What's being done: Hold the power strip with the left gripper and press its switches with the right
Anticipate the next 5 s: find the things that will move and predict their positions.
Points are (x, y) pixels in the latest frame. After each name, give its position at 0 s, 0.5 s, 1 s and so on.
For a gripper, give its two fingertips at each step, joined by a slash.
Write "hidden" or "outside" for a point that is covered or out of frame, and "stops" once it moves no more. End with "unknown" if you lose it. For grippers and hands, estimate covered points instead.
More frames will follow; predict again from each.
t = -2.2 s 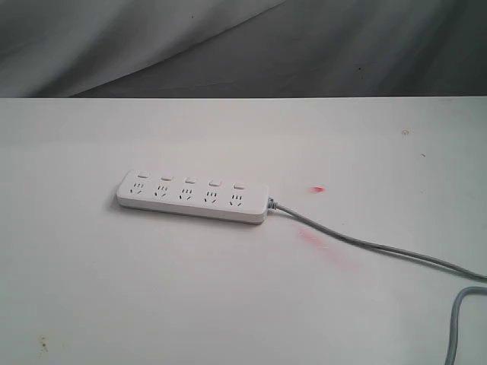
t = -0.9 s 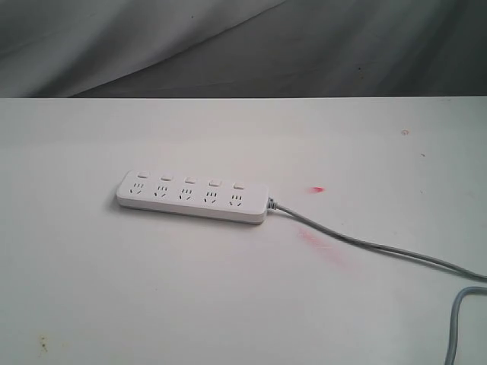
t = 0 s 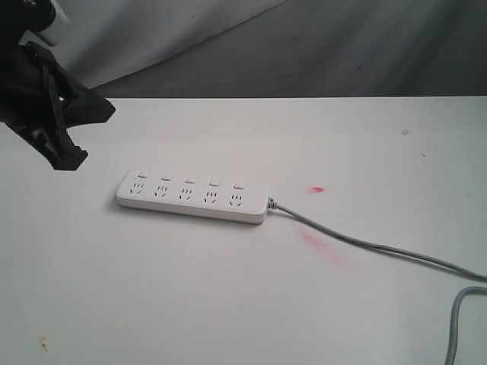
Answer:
robot's left gripper: (112, 108)/(112, 108) (147, 123)/(147, 123) (103, 146)/(103, 146) (111, 157)/(113, 172) (104, 139)/(111, 184) (132, 148)/(128, 194) (138, 161)/(134, 205) (137, 168)/(134, 211) (141, 180)/(139, 220) (133, 181)/(130, 221) (132, 181)/(130, 218)

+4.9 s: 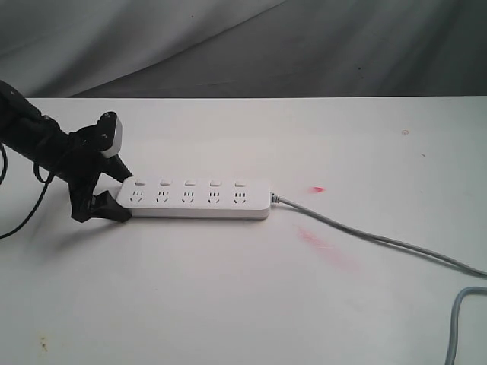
robot's right gripper: outside outside outside outside outside (439, 147)/(439, 147) (296, 112)/(296, 112) (213, 148)/(213, 148) (161, 145)/(161, 145) (138, 156)/(148, 139) (132, 167)/(147, 142)

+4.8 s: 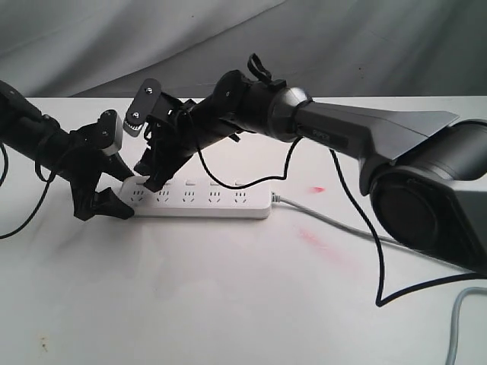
robot's right gripper: (137, 170)/(150, 146) (134, 168)/(148, 143) (137, 173)/(149, 147) (133, 175)/(144, 149) (135, 179)/(146, 153) (139, 180)/(149, 153) (141, 182)/(150, 155) (140, 185)/(150, 159) (139, 189)/(149, 163) (133, 191)/(144, 165) (138, 183)/(147, 156)

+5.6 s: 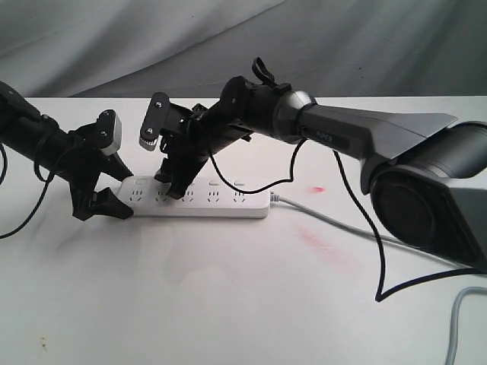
robot's right gripper: (157, 179)/(166, 153) (163, 181)/(171, 156) (163, 188)/(171, 163) (159, 189)/(170, 165) (160, 176)/(169, 150) (177, 166)/(186, 141) (181, 177)/(190, 153) (182, 180)/(191, 157) (187, 182)/(196, 157) (190, 187)/(198, 162) (188, 191)/(197, 166)

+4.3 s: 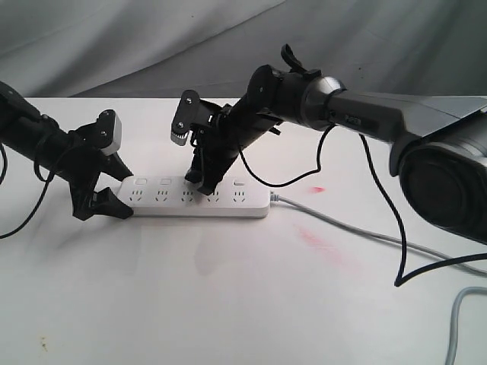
robot's right gripper: (191, 187)/(199, 162) (190, 187)/(198, 162) (187, 185)/(195, 160) (204, 172)/(212, 147) (209, 180)/(217, 155) (209, 180)/(218, 157) (208, 182)/(217, 159) (209, 183)/(218, 160) (209, 185)/(219, 163) (211, 179)/(220, 156) (228, 170)/(236, 147)

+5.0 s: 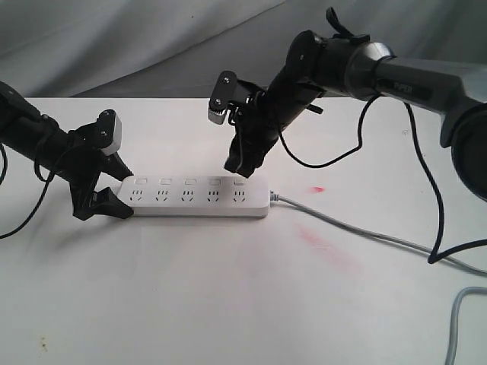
robot's right gripper: (228, 170)/(236, 147) (237, 172)/(245, 149) (237, 174)/(245, 151) (235, 179)/(243, 157) (239, 184)/(246, 162) (239, 190)/(246, 168) (241, 156)/(247, 134) (269, 144)/(269, 144) (355, 166)/(355, 166) (384, 166)/(384, 166) outside

